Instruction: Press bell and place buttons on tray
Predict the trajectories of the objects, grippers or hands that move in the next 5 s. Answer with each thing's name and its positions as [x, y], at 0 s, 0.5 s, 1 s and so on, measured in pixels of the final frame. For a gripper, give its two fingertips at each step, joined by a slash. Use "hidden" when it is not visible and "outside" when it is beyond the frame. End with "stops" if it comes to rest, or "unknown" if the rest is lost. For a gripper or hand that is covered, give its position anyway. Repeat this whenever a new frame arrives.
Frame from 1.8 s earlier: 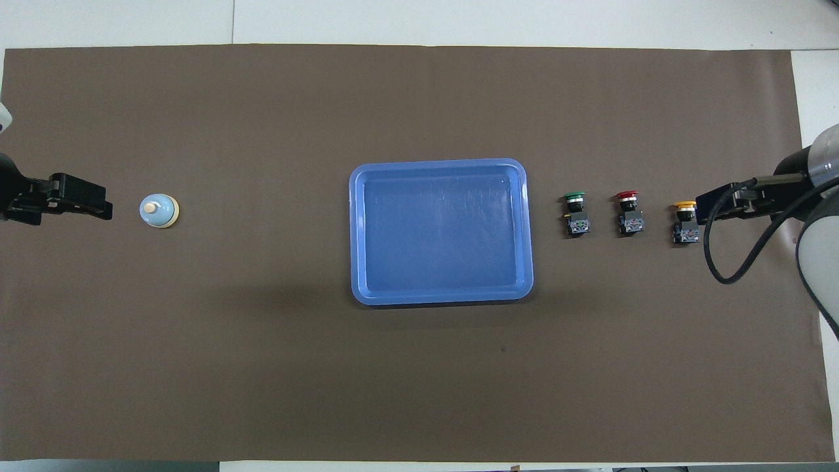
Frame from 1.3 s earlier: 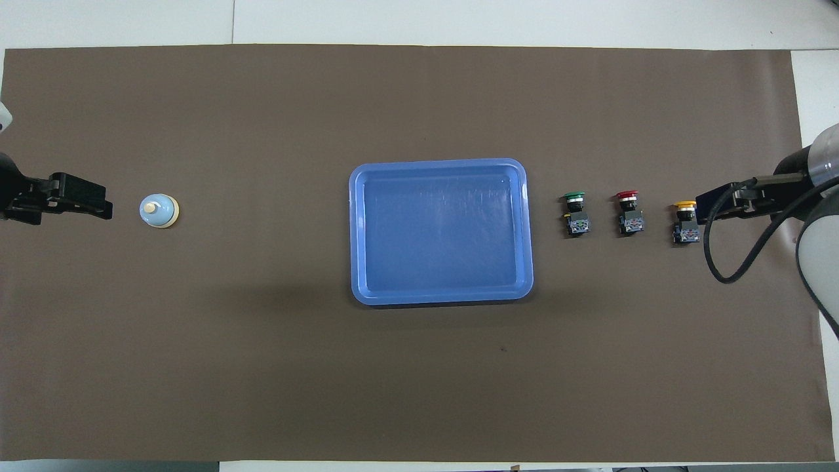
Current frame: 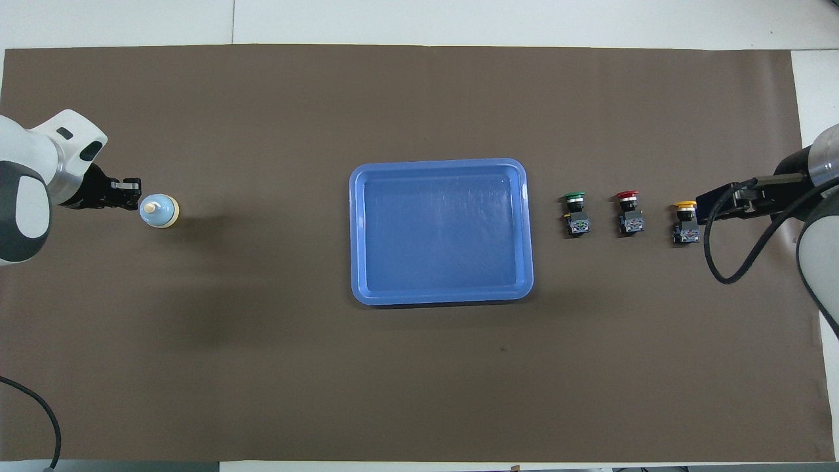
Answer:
yellow push button: [686, 222] [686, 222] [686, 222] [686, 222] [686, 222] [686, 222] [686, 222] [686, 222] [686, 222] [688, 217] [648, 200]
robot's left gripper: [129, 204]/[128, 204] [143, 211]/[143, 211] [145, 212]/[144, 212] [113, 199]/[79, 203] [81, 204]/[14, 214] [75, 216]/[6, 225] [77, 224]/[7, 233] stops
robot's right gripper: [772, 212]/[702, 216] [772, 212]/[702, 216] [775, 212]/[705, 216] [779, 218]/[709, 222] [796, 217]/[728, 220] [786, 211]/[726, 213] [746, 220]/[695, 222] [729, 231]/[681, 233] [715, 228]/[670, 229] [700, 227]/[680, 228] [685, 200]/[663, 202]

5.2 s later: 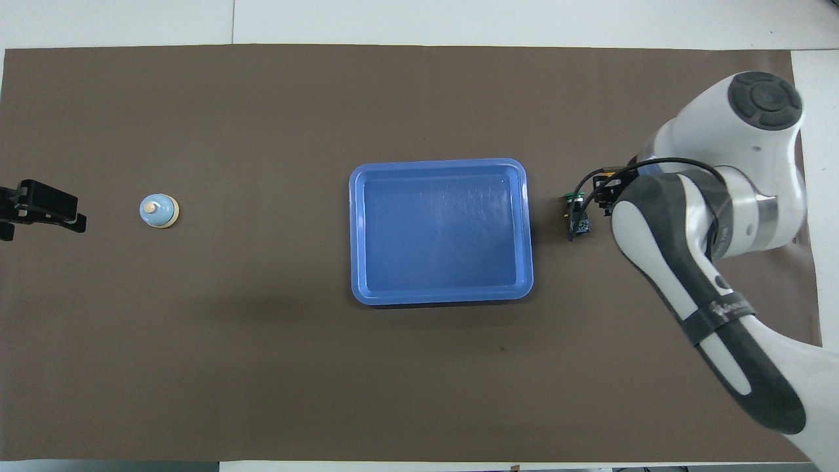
yellow push button: [612, 189] hidden hidden hidden [494, 231] [494, 231] [494, 231] [494, 231] [494, 231] [494, 231] hidden
red push button: hidden hidden hidden [629, 212] [629, 212] [629, 212] [629, 212] [623, 208] [597, 201] [544, 202] hidden
robot's right gripper: [632, 200]/[609, 201] [521, 231]/[500, 230] [510, 233]/[490, 232] [519, 237]/[481, 234] [614, 204]/[564, 203] [655, 210]/[608, 214] [660, 217]/[615, 221] [643, 221]/[624, 223] [603, 208]/[581, 210] [490, 237]/[468, 236] [457, 248]/[436, 246]

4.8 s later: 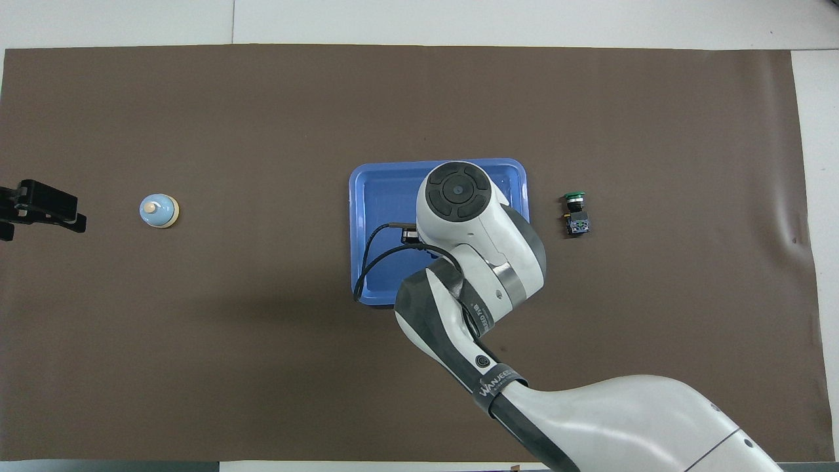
robot's right gripper: [455, 249]/[434, 247] [478, 246]/[434, 241] [599, 210]/[548, 209] [619, 213]/[573, 215] [612, 214]/[567, 216] [593, 215]/[555, 217] [583, 216]/[562, 217] [532, 212]/[509, 211] [441, 244]/[419, 243] [427, 241]/[406, 239] [432, 240]/[397, 236]

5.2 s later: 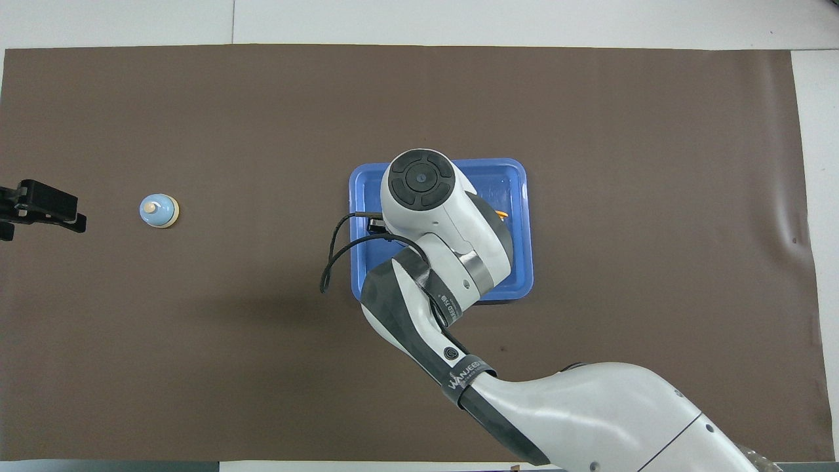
robot's right gripper: [446, 234]/[400, 229] [581, 194]/[520, 190] [747, 200]/[672, 200] [780, 225]/[709, 229] [784, 219]/[713, 222] [785, 212]/[714, 215] [787, 213]/[717, 216] [793, 214]/[722, 216] [797, 214]/[726, 215] stops

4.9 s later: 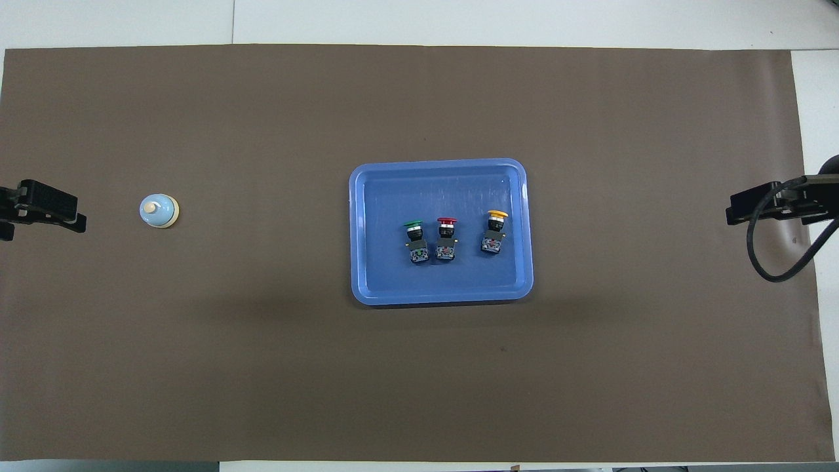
robot's left gripper: [75, 225]/[5, 234] [74, 247]/[4, 256] [72, 239]/[7, 258] [95, 242]/[92, 243] [127, 218]/[127, 218] [144, 212]/[144, 213] [135, 209]/[135, 209] [93, 219]/[52, 223] [81, 230]/[15, 237] stops

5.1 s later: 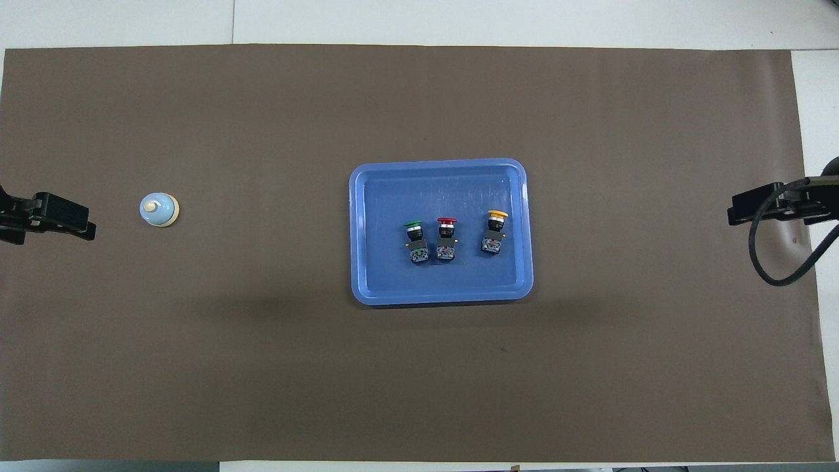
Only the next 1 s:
robot's left gripper: [85, 233]/[17, 239] [82, 223]/[14, 228] [81, 217]/[11, 222]

